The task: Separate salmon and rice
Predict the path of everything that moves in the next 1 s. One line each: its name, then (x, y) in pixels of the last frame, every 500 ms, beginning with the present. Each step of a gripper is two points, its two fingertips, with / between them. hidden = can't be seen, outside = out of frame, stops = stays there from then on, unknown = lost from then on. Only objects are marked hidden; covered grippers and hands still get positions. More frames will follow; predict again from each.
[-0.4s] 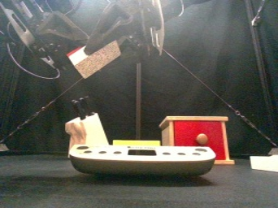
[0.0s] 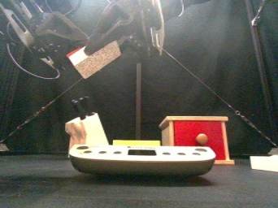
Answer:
wooden toy rice block: (95, 58) (95, 59) (110, 63)
left gripper: (93, 42)/(87, 55) (91, 43)/(85, 56) (90, 50)/(82, 56)
right gripper: (86, 53)/(101, 57) (87, 54)/(101, 59) (105, 59)/(113, 62)

